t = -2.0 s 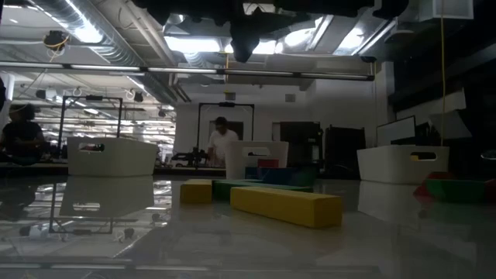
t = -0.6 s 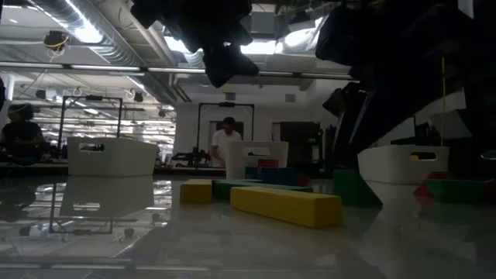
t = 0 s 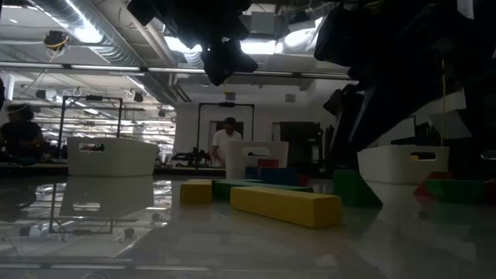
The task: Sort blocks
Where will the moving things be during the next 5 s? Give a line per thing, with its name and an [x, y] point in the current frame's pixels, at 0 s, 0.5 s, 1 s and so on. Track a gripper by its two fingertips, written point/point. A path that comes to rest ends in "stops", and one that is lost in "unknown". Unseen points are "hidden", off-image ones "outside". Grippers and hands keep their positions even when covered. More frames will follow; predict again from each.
green triangular block: [354, 191] [354, 191] [374, 165] [393, 139] [422, 91] hidden hidden hidden hidden hidden hidden
green rectangular block: [237, 188] [237, 188] [237, 188] [237, 188] [237, 188] [237, 188] [237, 188] [237, 188] [237, 188] [242, 176] [255, 145]
robot's left gripper: [253, 67]/[244, 38] [252, 67]/[244, 38] [248, 71]/[239, 43] [248, 72]/[238, 44] [249, 87]/[246, 66] [248, 103]/[243, 83] [243, 131]/[241, 116] [243, 152]/[247, 149] [249, 161]/[255, 159] [243, 182]/[251, 183] [245, 192]/[248, 196]
robot's right gripper: [351, 142]/[333, 150] [362, 160]/[333, 170] [364, 192]/[332, 194] [356, 191]/[339, 192] [450, 87]/[421, 107] outside outside outside outside outside outside

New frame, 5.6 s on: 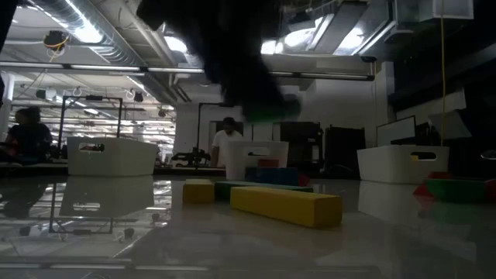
green rectangular block: [270, 109] [254, 22] hidden hidden hidden hidden hidden hidden hidden hidden hidden
robot's left gripper: [281, 118]/[282, 110] [293, 5]/outside outside outside outside outside [272, 39]/[262, 10] [272, 97]/[272, 88] [259, 161]/[260, 161] [265, 159]/[268, 158] [276, 151]/[280, 148]

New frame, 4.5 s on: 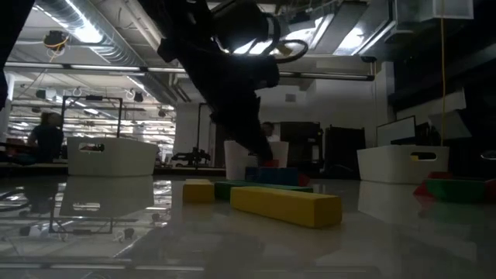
small blue block: [268, 176] [268, 176] [268, 176] [269, 176] [272, 176] [275, 170] [282, 117] [258, 113] hidden hidden hidden
large blue block: [281, 177] [281, 177] [281, 177] [289, 178] [322, 179] [338, 180] stops
small red block: [301, 180] [301, 180] [301, 180] [301, 180] hidden [325, 179] stops
robot's left gripper: [265, 159]/[268, 158] [276, 151]/[280, 148] [272, 156]/[280, 157] [265, 183]/[273, 189] [266, 183]/[269, 185] [269, 177]/[270, 178] [282, 105]/[284, 105] [252, 113]/[254, 113] [246, 116]/[252, 117] [235, 128]/[241, 129] [223, 137]/[227, 139]
robot's right gripper: outside outside outside outside outside outside outside [419, 96]/[410, 83] [362, 124]/[361, 114] [339, 143]/[339, 139] [325, 148]/[326, 151]

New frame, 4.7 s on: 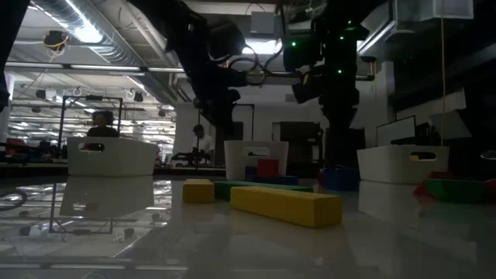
robot's right gripper: [335, 145]/[335, 144] [327, 161]/[328, 163] [316, 168]/[317, 169] [325, 165]/[322, 165] [329, 159]/[319, 158] [329, 163]/[314, 160] [328, 169]/[312, 165] [332, 181]/[315, 177] [333, 177]/[319, 173] [328, 176]/[315, 172] [324, 175]/[310, 167]

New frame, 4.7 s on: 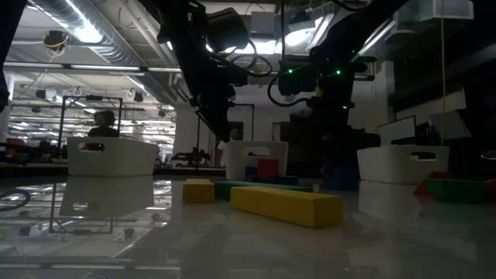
small red block: hidden hidden hidden hidden hidden hidden hidden [259, 117] [213, 63] [209, 53] [205, 44]
robot's left gripper: [222, 138]/[226, 140] [222, 138]/[226, 140] [222, 138]/[226, 140] [222, 138]/[226, 140] [222, 138]/[226, 140] [210, 142]/[214, 144] [194, 99]/[198, 97] [176, 54]/[184, 44] [175, 51]/[184, 40] [191, 46]/[200, 34] [204, 54]/[214, 42]
robot's right gripper: [328, 175]/[315, 170] [327, 175]/[315, 166] [333, 177]/[324, 169] [334, 177]/[328, 175] [340, 182]/[334, 180] [333, 181]/[330, 181] [319, 170]/[317, 170] [258, 121]/[257, 122] [207, 60]/[211, 59] [202, 51]/[207, 51] [202, 50]/[206, 49]

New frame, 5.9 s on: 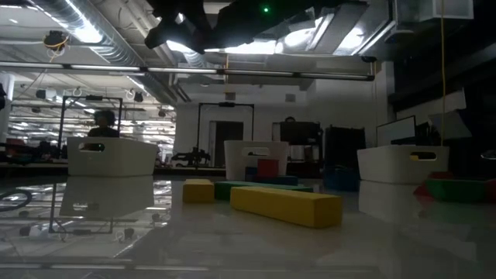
small red block: [201, 40] [201, 40] [201, 42] [121, 19] hidden hidden hidden hidden hidden hidden hidden
robot's left gripper: [204, 54]/[213, 43] [206, 51]/[211, 45] [205, 52]/[209, 47] [148, 36]/[150, 28] outside outside outside outside outside outside outside
robot's right gripper: [197, 40]/[201, 39] [198, 42]/[203, 41] [200, 47]/[211, 43] [238, 82]/[243, 72] [261, 95]/[255, 99] [256, 76]/[254, 95] [255, 73]/[253, 93] [259, 77]/[257, 96] [260, 114]/[258, 128] [249, 106]/[253, 125] [215, 86]/[243, 113]

